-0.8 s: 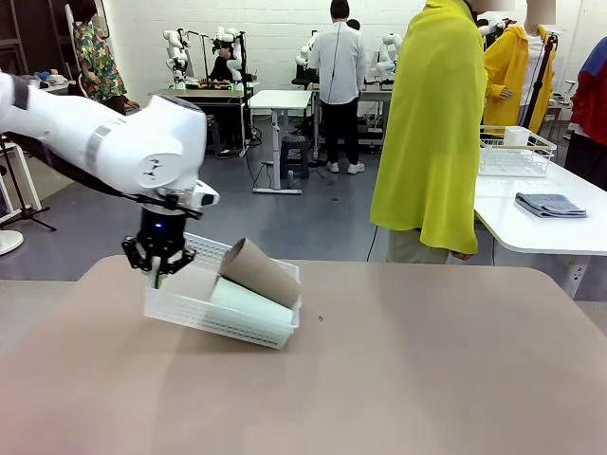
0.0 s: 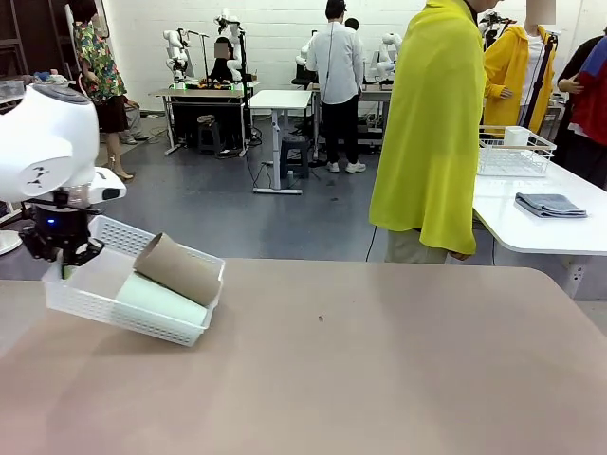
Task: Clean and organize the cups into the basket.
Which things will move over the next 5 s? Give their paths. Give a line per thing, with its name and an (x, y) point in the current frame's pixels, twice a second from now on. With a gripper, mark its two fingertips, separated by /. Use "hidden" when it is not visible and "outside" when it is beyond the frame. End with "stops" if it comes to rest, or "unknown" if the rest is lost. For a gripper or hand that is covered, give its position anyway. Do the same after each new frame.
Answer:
white plastic basket: (135, 282) (118, 294) (126, 299) (124, 307) stops
brown cup: (176, 269) (160, 273) (162, 275) (153, 281) stops
mint green cup: (158, 309) (145, 312) (149, 314) (141, 318) stops
robot's left gripper: (62, 275)/(59, 274) (50, 294)/(47, 293) (64, 294)/(47, 291) (75, 288)/(36, 280) (83, 268)/(31, 264) (84, 256)/(23, 251) (92, 267)/(31, 262) (95, 266)/(34, 263) (35, 241)/(8, 268) outside outside

